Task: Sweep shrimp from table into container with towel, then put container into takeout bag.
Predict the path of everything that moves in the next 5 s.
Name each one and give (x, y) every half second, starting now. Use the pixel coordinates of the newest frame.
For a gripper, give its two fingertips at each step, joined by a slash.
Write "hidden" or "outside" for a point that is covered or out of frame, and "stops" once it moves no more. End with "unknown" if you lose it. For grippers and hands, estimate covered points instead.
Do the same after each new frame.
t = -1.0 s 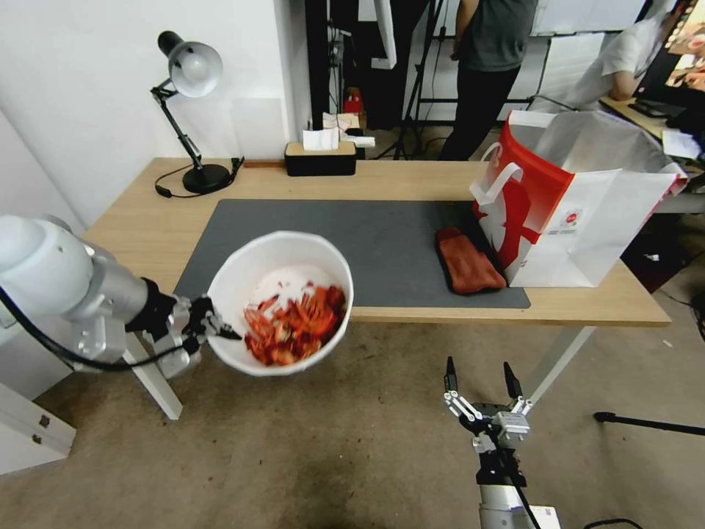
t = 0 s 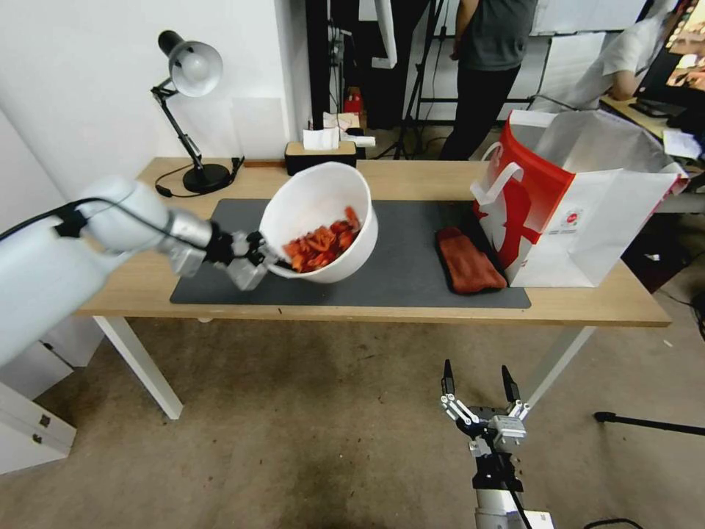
white plastic container: (318, 223) (370, 170) (439, 122) (505, 97) (539, 100) (573, 102) (598, 112) (585, 153) (573, 186) (565, 193) (565, 193)
pile of red shrimp: (322, 244) (370, 193) (436, 150) (499, 129) (532, 132) (566, 135) (593, 138) hidden hidden hidden hidden
robot's left gripper: (290, 272)/(290, 272) (354, 212)/(354, 213) (406, 172)/(405, 172) (469, 154)/(468, 155) (517, 123)/(517, 124) (558, 138)/(558, 138) (552, 177)/(552, 177) (556, 169)/(548, 179) (575, 135)/(545, 180) (521, 84)/(514, 144) (421, 104)/(453, 145)

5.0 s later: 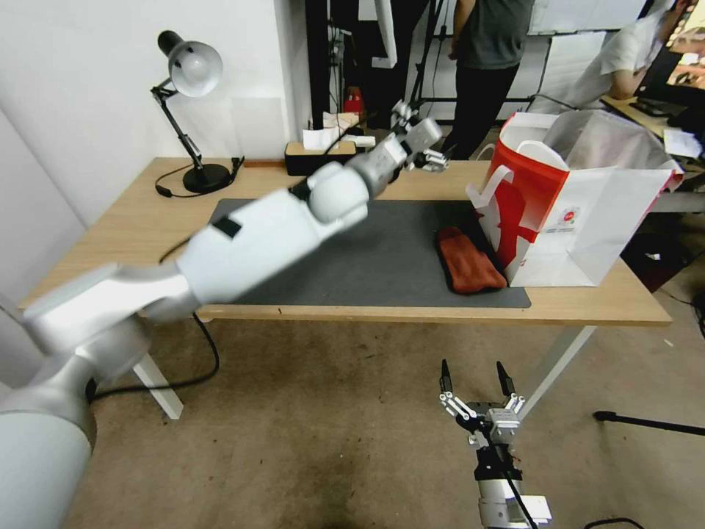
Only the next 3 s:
robot's left gripper: (421, 104)/(453, 145) (351, 152)/(399, 168) (301, 198)/(352, 209) (207, 288)/(262, 296) (206, 328)/(260, 338) (216, 337)/(267, 344) (216, 337)/(267, 342)
robot's right gripper: (498, 364)/(446, 362) (502, 359)/(449, 357) (504, 359)/(450, 355) (512, 354)/(456, 352) (514, 346)/(459, 344) (503, 347)/(449, 350) (500, 347)/(447, 349)

